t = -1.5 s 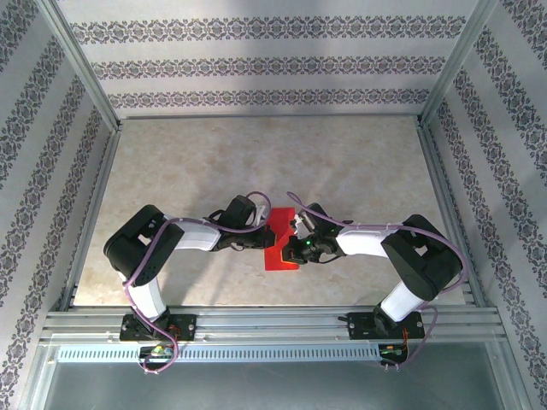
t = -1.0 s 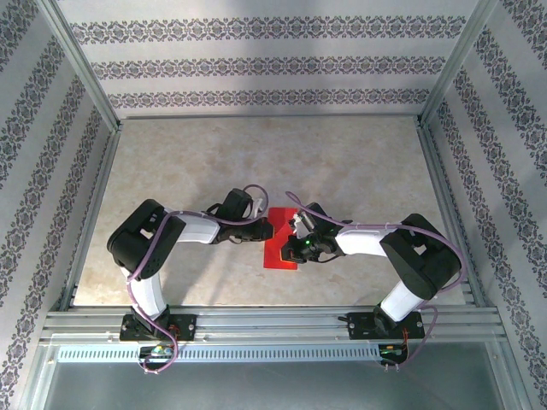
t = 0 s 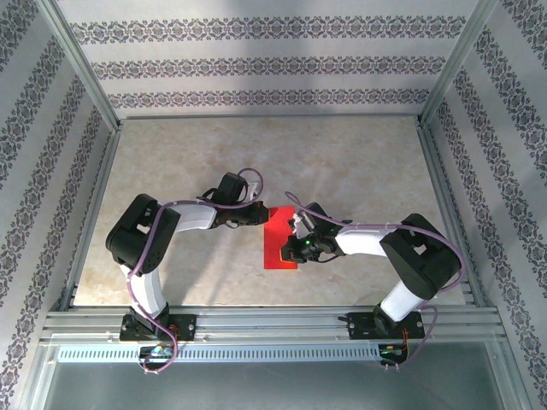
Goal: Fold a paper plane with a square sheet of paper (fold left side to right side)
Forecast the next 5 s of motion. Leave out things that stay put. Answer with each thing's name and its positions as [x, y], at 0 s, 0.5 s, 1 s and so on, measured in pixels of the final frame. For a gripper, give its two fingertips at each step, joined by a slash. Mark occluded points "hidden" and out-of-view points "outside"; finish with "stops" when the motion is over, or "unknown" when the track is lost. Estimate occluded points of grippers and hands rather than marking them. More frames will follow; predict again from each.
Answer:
robot's left gripper: [269, 218]/[270, 218] [271, 222]/[272, 222] [271, 221]/[271, 221] [271, 219]/[272, 219] [273, 214]/[273, 214] [260, 191]/[261, 191] [258, 195]/[258, 195] [261, 226]/[262, 225] [267, 237]/[267, 237] stops
robot's right gripper: [282, 259]/[283, 259] [282, 259]/[283, 259] [282, 259]/[283, 259] [282, 259]/[283, 259] [282, 259]/[282, 259] [282, 258]/[282, 258] [281, 256]/[284, 257] [293, 221]/[309, 227] [305, 227]/[326, 238] [304, 236]/[319, 245] [296, 258]/[305, 262]

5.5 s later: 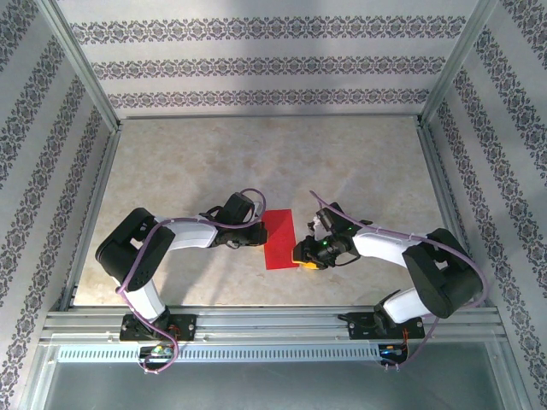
robot's left gripper: [266, 239]/[266, 239] [266, 239]/[266, 239] [266, 239]/[266, 239] [266, 239]/[266, 239] [266, 239]/[266, 239] [263, 237]/[266, 237] [272, 235]/[282, 243] [287, 256]/[299, 270] [285, 252]/[294, 264] [287, 256]/[288, 258] [287, 258]/[288, 259]
robot's right gripper: [293, 261]/[302, 265] [292, 260]/[301, 264] [287, 257]/[295, 261] [287, 247]/[295, 251] [287, 237]/[293, 241] [292, 240]/[292, 240] [292, 237]/[292, 237] [292, 238]/[292, 238] [292, 238]/[292, 238] [293, 237]/[293, 237] [298, 223]/[305, 228]

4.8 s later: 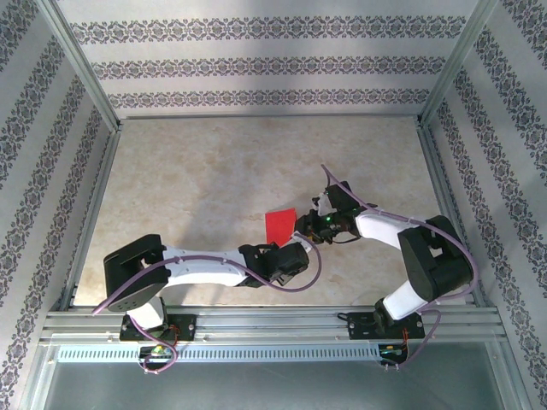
robot's left gripper: [288, 258]/[288, 258] [284, 255]/[285, 255] [286, 255]/[287, 256] [287, 254]/[288, 254] [280, 252]/[280, 252] [276, 250]/[277, 250] [273, 250]/[274, 250] stops
robot's right gripper: [293, 232]/[298, 236] [311, 226]/[314, 229] [298, 257]/[298, 257] [298, 262]/[298, 262] stops

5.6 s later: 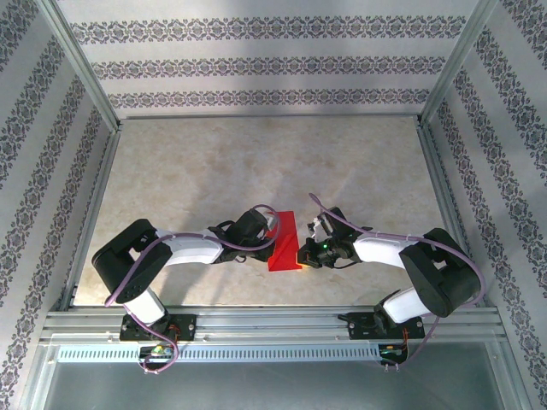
robot's left gripper: [271, 248]/[272, 248] [274, 247]/[274, 247] [274, 247]/[274, 247] [274, 247]/[275, 247] [274, 247]/[275, 247] [274, 247]/[275, 247] [272, 246]/[275, 247] [267, 234]/[269, 235] [277, 258]/[278, 258] stops
robot's right gripper: [297, 262]/[297, 262] [297, 262]/[297, 262] [289, 247]/[289, 247] [281, 245]/[282, 245] [283, 247]/[284, 247] stops

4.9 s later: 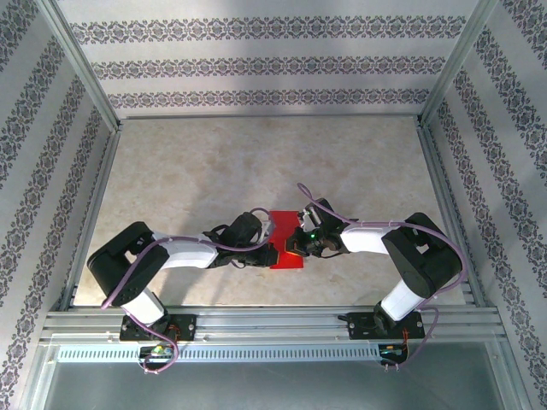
red paper sheet: [285, 239] [285, 240] [285, 240] [286, 240] [286, 240] [286, 240] [287, 239] [291, 234] [297, 226] [295, 229] [292, 231]
robot's left gripper: [278, 259]/[278, 260] [277, 260]/[278, 260] [277, 261]/[277, 262] [277, 261]/[277, 262] [277, 261]/[278, 261] [277, 261]/[278, 261] [278, 261]/[278, 261] [278, 260]/[278, 260] [274, 261]/[275, 261] [284, 248]/[285, 248] [284, 248]/[285, 248]
robot's right gripper: [286, 250]/[286, 250] [286, 250]/[286, 250] [286, 250]/[286, 250] [284, 244]/[284, 244] [282, 250]/[282, 250] [284, 250]/[284, 250] [292, 245]/[292, 245] [300, 235]/[301, 236] [305, 229]/[305, 229] [299, 234]/[299, 234] [299, 234]/[299, 234]

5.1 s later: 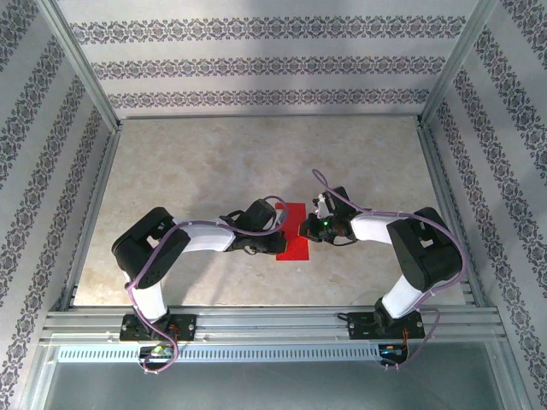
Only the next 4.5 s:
robot's right gripper: [299, 234]/[299, 234] [308, 223]/[308, 223] [302, 223]/[302, 223] [290, 239]/[290, 239] [292, 238]/[292, 238] [299, 230]/[299, 230] [308, 222]/[308, 222] [296, 227]/[296, 227] stops

